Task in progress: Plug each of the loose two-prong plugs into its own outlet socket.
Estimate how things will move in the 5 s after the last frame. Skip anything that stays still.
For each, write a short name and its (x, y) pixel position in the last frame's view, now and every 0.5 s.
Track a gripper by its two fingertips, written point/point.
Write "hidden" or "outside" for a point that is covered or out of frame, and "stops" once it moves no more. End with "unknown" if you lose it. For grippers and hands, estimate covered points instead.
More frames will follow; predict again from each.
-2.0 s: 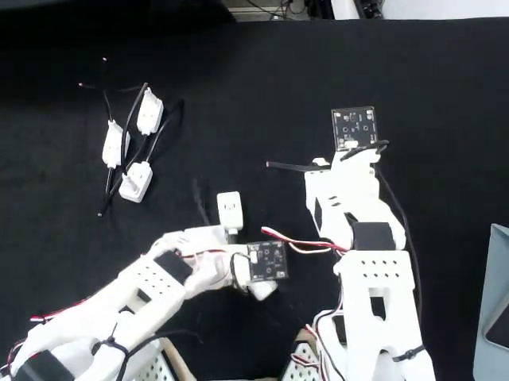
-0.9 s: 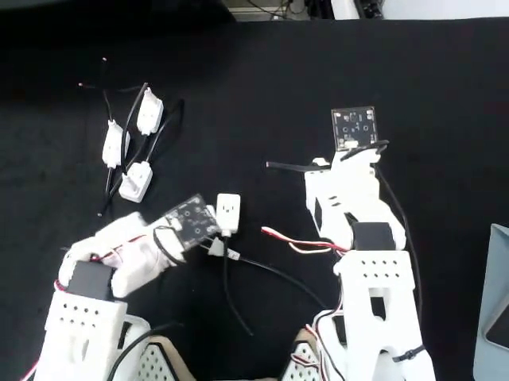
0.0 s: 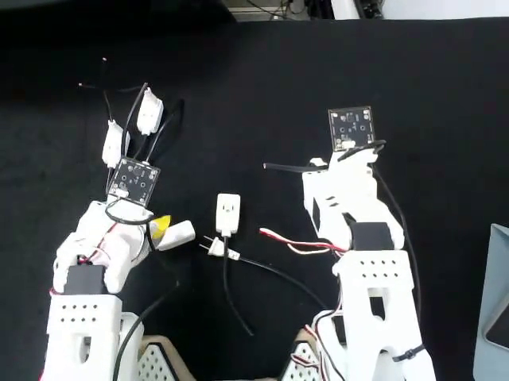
white outlet socket with black cord: (173, 236) (177, 241) (181, 252) (181, 252) (180, 250) (174, 241) (173, 240) (173, 240) (172, 240) (172, 238) (172, 234)
white two-prong plug with black cord: (324, 169) (324, 169) (324, 169) (324, 169) (324, 169) (324, 169) (324, 169) (322, 169) (320, 169) (312, 172) (273, 187)
left gripper: (170, 217)/(144, 217) (181, 242)/(161, 229) (184, 262)/(169, 243) (186, 263)/(170, 243) (186, 257)/(169, 239) (187, 250)/(169, 233) (189, 252)/(169, 232) (186, 253)/(169, 231) (180, 252)/(169, 229) (181, 255)/(161, 225) (160, 229)/(128, 214)
right gripper: (314, 179)/(317, 161) (314, 179)/(317, 161) (314, 179)/(317, 161) (314, 179)/(317, 161) (314, 179)/(317, 161) (314, 179)/(317, 161) (314, 179)/(317, 161) (312, 179)/(315, 161) (310, 179)/(313, 161) (302, 182)/(304, 164) (263, 199)/(264, 181)

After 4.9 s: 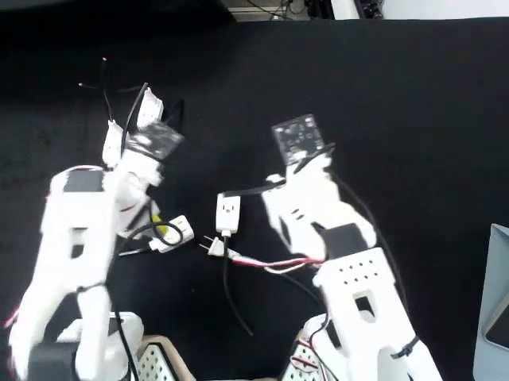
white outlet socket with black cord: (172, 234) (172, 234) (172, 234) (172, 234) (172, 234) (173, 237) (173, 234) (172, 232) (166, 213) (150, 165) (164, 144)
white two-prong plug with black cord: (283, 183) (231, 202) hidden hidden hidden hidden (181, 225) (181, 222) (176, 202) (154, 161) hidden
left gripper: (165, 232)/(135, 213) (140, 217)/(98, 220) (126, 216)/(87, 222) (126, 216)/(87, 222) (127, 217)/(88, 223) (127, 220)/(88, 224) (145, 228)/(109, 223) (177, 239)/(149, 221) (175, 225)/(155, 209) (158, 181)/(136, 169) (174, 156)/(149, 146)
right gripper: (274, 195)/(274, 178) (221, 213)/(224, 196) (184, 226)/(192, 211) (180, 227)/(188, 212) (178, 230)/(188, 216) (172, 235)/(188, 217) (209, 224)/(223, 203) (260, 205)/(278, 191) stops

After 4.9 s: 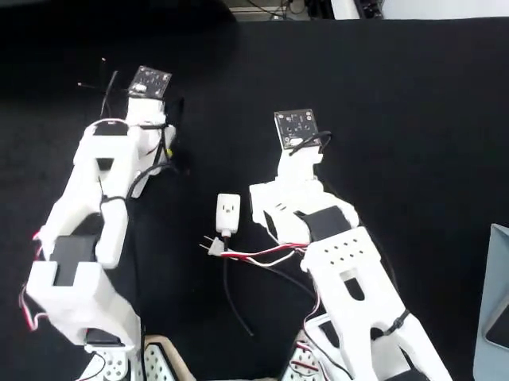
white outlet socket with black cord: (163, 141) (165, 157) stops
white outlet socket with black cord: (228, 214) (228, 214) (228, 214) (228, 214) hidden hidden (243, 214) stops
white two-prong plug with black cord: (220, 249) (220, 249) (220, 249) (220, 249) (220, 249) (232, 247) (251, 244) (264, 240) (284, 230) (299, 224) (301, 225)
left gripper: (171, 154)/(148, 144) (185, 163)/(151, 153) (167, 199)/(131, 187) (142, 225)/(104, 225) (145, 234)/(108, 233) (147, 238)/(109, 237) stops
right gripper: (260, 206)/(278, 192) (260, 206)/(278, 192) (261, 214)/(278, 198) (233, 257)/(247, 238) (234, 264)/(244, 247) (244, 263)/(253, 248) (261, 258)/(269, 245) (271, 253)/(279, 241) (290, 241)/(298, 228) (306, 234)/(314, 222) (309, 237)/(319, 224)

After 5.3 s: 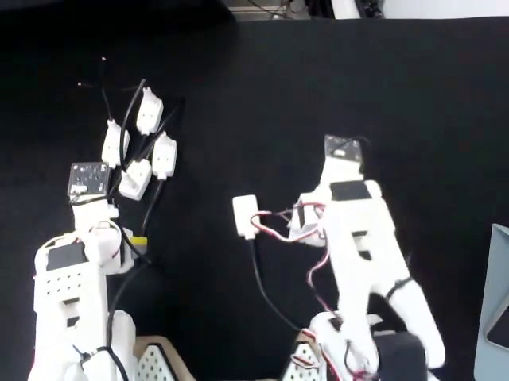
white two-prong plug with black cord: (300, 227) (301, 225) (306, 218) (312, 210) (317, 204) (317, 204) (312, 204) (308, 203) (307, 202) (309, 193) (326, 188)
left gripper: (147, 240)/(110, 238) (147, 240)/(110, 238) (147, 240)/(110, 239) (148, 241)/(110, 239) (148, 241)/(111, 240) (148, 241)/(111, 240) (148, 241)/(111, 240) (148, 241)/(111, 240) (148, 241)/(111, 240) (169, 230)/(132, 226) (221, 220)/(171, 215)
right gripper: (309, 240)/(320, 226) (320, 242)/(336, 229) (324, 221)/(343, 212) (328, 200)/(350, 195) (326, 185)/(350, 187) (314, 195)/(332, 204) (308, 196)/(324, 204) (304, 192)/(320, 198) (301, 189)/(316, 193) (302, 181)/(319, 183) (322, 176)/(338, 182)

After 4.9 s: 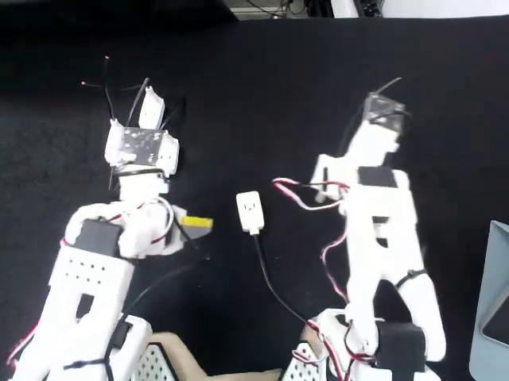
white outlet socket with black cord: (251, 212) (251, 212) (248, 213) (223, 221) (197, 229) (190, 236) (196, 243) (211, 266) (199, 267) (197, 262) (192, 246)
white two-prong plug with black cord: (324, 189) (337, 186) (337, 186) (337, 187) (337, 188) stops
left gripper: (212, 222)/(161, 218) (256, 210)/(214, 202) (269, 210)/(236, 205) (241, 221)/(217, 210) (213, 233)/(197, 216) (208, 241)/(193, 222) (218, 246)/(200, 229) (219, 259)/(201, 243) (218, 271)/(201, 253) (217, 268)/(198, 249) (209, 250)/(192, 235)
right gripper: (319, 176)/(335, 183) (334, 174)/(349, 182) (334, 174)/(349, 182) (334, 175)/(349, 183) (333, 176)/(348, 184) stops

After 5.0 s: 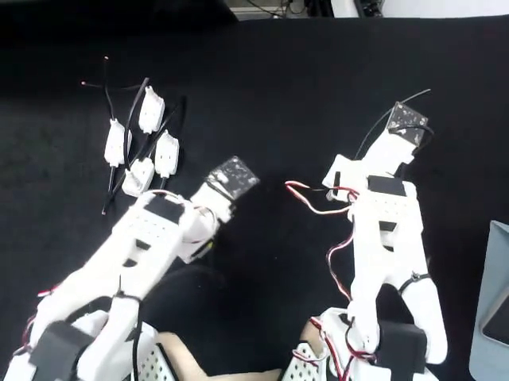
white two-prong plug with black cord: (334, 190) (334, 190) (332, 191) (330, 193) (327, 194) (300, 192) (256, 192) (233, 209) (210, 227) (212, 227) (231, 216)
left gripper: (209, 250)/(192, 235) (209, 247)/(189, 232) (207, 250)/(189, 233) (205, 257)/(189, 236) (205, 259)/(188, 235) (200, 230)/(169, 215) (188, 200)/(146, 197) (190, 204)/(144, 199) (192, 207)/(142, 201) (191, 222)/(147, 210) (189, 243)/(158, 223)
right gripper: (331, 179)/(346, 187) (331, 179)/(346, 187) (329, 180)/(344, 187) (326, 181)/(342, 189) (323, 183)/(339, 190) (294, 188)/(311, 190) (249, 200)/(265, 195) (227, 218)/(243, 212) (205, 236)/(220, 228) (207, 237)/(222, 228) (225, 225)/(241, 217)

